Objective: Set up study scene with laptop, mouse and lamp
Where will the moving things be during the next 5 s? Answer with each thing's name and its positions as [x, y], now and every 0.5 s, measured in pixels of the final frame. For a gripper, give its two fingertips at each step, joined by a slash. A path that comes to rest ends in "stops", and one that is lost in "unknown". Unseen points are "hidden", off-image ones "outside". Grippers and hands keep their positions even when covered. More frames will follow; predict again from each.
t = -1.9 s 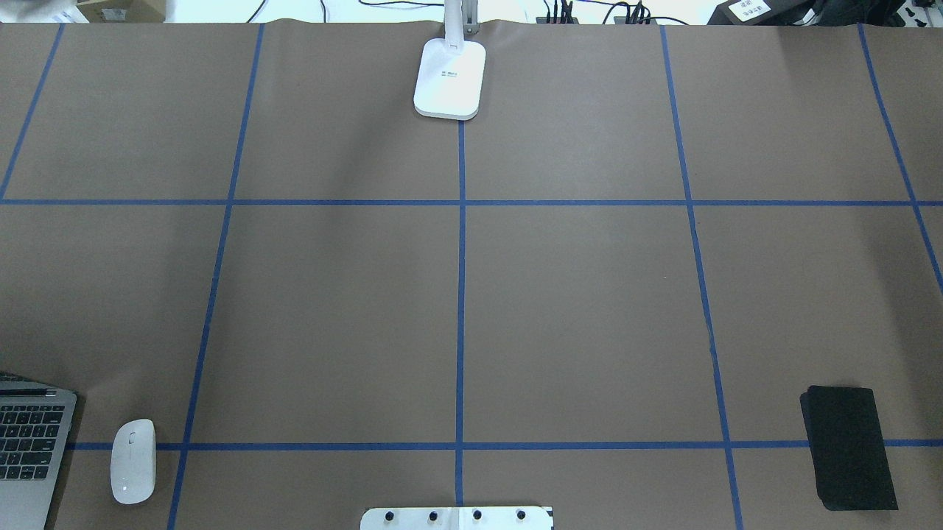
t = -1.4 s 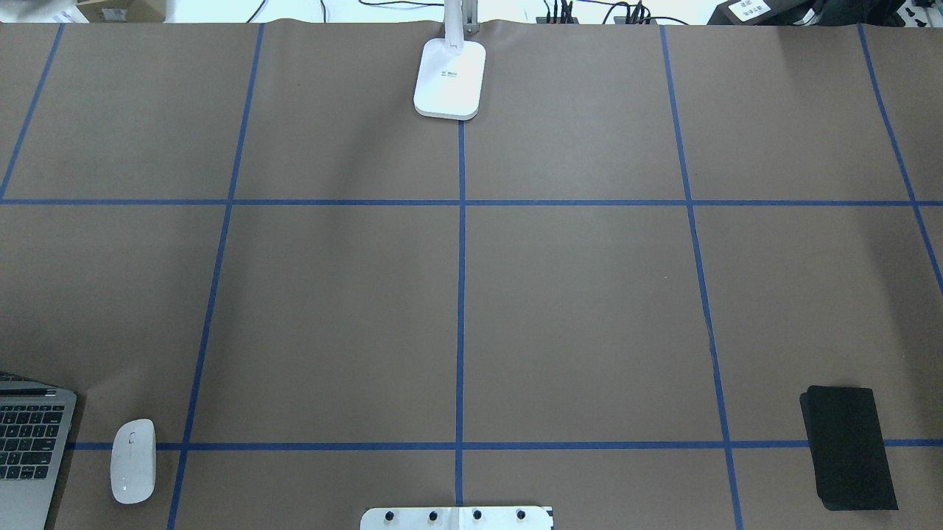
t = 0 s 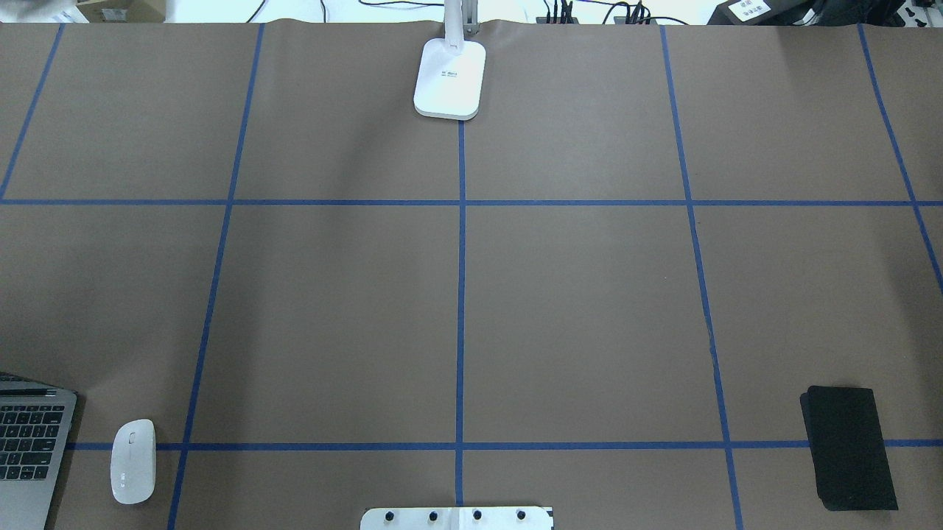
grey laptop: [26, 446] [26, 446] [26, 446] [26, 446] [26, 445] [26, 441] [26, 438] [41, 383] [78, 302] [172, 237] [275, 203]
robot's left gripper: outside outside outside outside outside outside outside outside outside [71, 134]/[73, 130] [232, 110]/[234, 106]

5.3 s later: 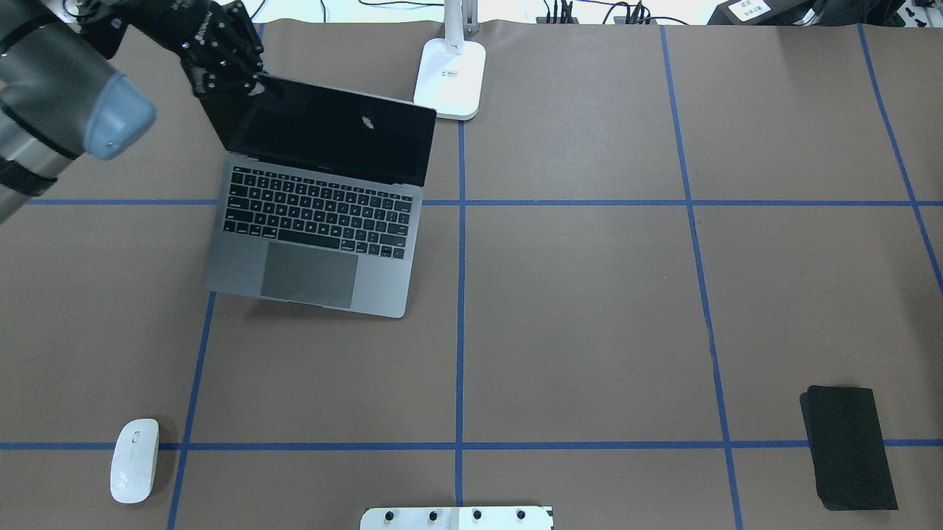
grey laptop: [320, 193] [362, 171] [404, 153] [431, 165] stops
robot's left gripper: [279, 100]/[280, 96] [335, 81]/[336, 78] [374, 77]/[374, 73] [403, 101]/[403, 97] [378, 133]/[382, 97] [264, 95]/[276, 27] [125, 70]/[149, 5] [12, 113]/[52, 79] outside outside outside
robot's right gripper: outside outside outside outside outside outside outside outside outside [901, 381]/[942, 393] [870, 417]/[913, 424]

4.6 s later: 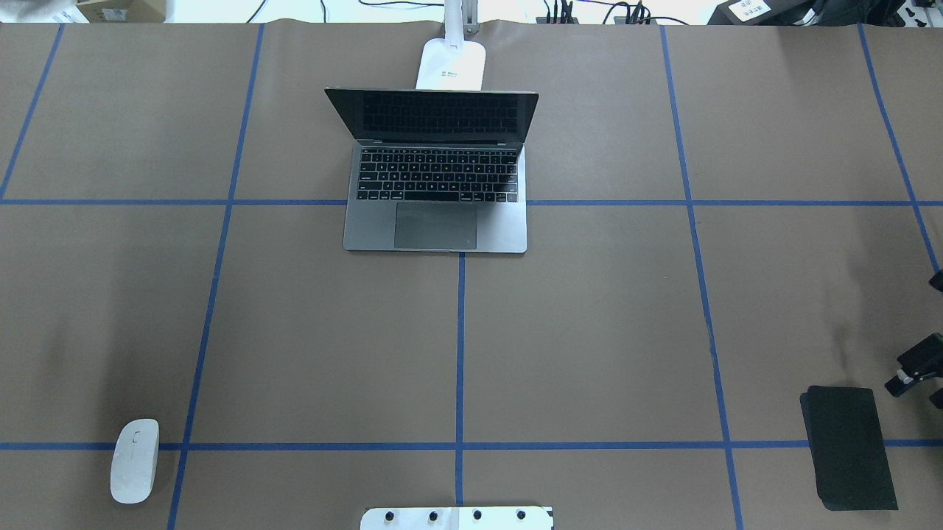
black mouse pad: [849, 448] [849, 448] [849, 448] [840, 447] [826, 415] [807, 339] [774, 248] [741, 156] [695, 129] [655, 133] [625, 158]
robot's right gripper: [894, 389]/[935, 400] [863, 426]/[907, 432] [848, 451]/[895, 451] [853, 457]/[874, 457] [858, 437]/[859, 437] [834, 347]/[835, 347] [785, 239]/[786, 239] [749, 157]/[751, 157] [706, 150]/[707, 150] [665, 158]/[666, 158] [649, 150]/[652, 150]

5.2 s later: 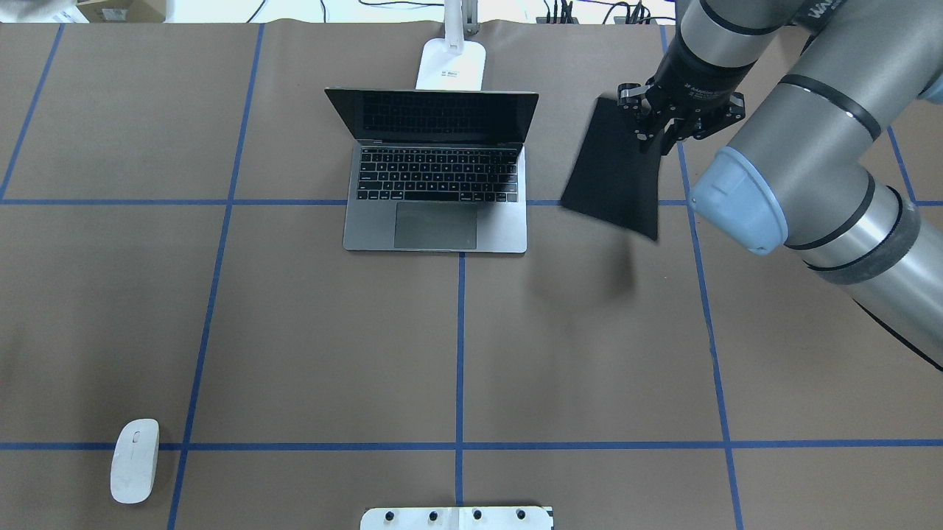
white computer mouse: [134, 461] [134, 461] [134, 461] [134, 461] [134, 461] [134, 461] [134, 461] [139, 461] [154, 452] [258, 382] [363, 312]
black mouse pad: [616, 168] [612, 229] stops
robot's left gripper: outside outside outside outside [3, 356]/[61, 334] [81, 427]/[141, 414] [107, 463]/[166, 456] [123, 469]/[163, 465] [129, 468]/[169, 463] [239, 382]/[276, 376] [376, 299]/[415, 294]
robot's right gripper: [646, 149]/[662, 150] [635, 148]/[702, 152] [694, 202]/[760, 198] [810, 223]/[875, 204] [897, 208]/outside [911, 206]/outside [911, 206]/outside [910, 206]/outside [906, 207]/outside [899, 211]/outside [886, 219]/outside

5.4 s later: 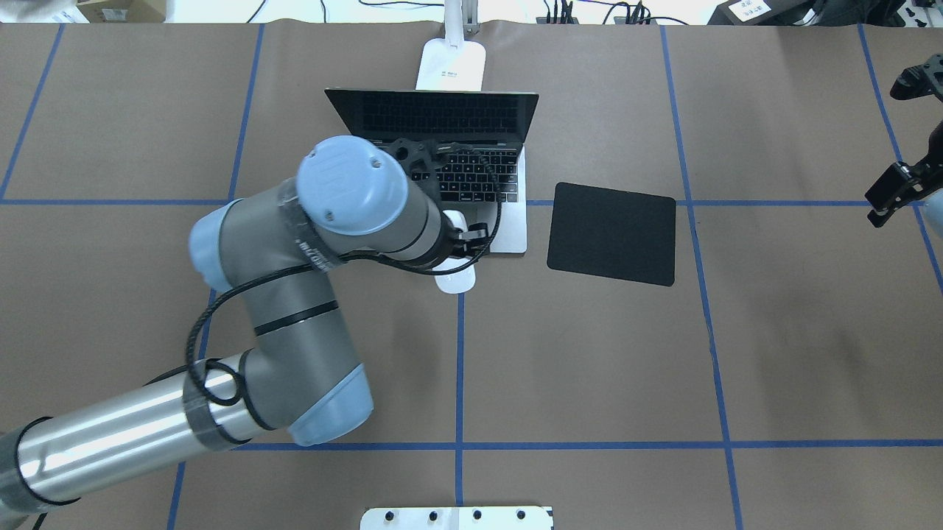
white computer mouse: [452, 252] [515, 246] [577, 240] [604, 234] stops
robot's left gripper: [437, 260]/[476, 254] [513, 247]/[552, 241] [569, 244]/[606, 239] [583, 226]/[621, 222] [585, 233]/[622, 229] [588, 229]/[641, 225] [576, 191]/[638, 187] [394, 172]/[456, 165] [177, 158]/[240, 156] outside/[15, 143] outside
robot's right gripper: [876, 221]/[938, 207] [876, 225]/[938, 211] [884, 235]/outside [880, 229]/outside [879, 227]/outside [870, 214]/[936, 204] [867, 209]/[933, 200] [870, 207]/[937, 199] [903, 193]/outside outside outside

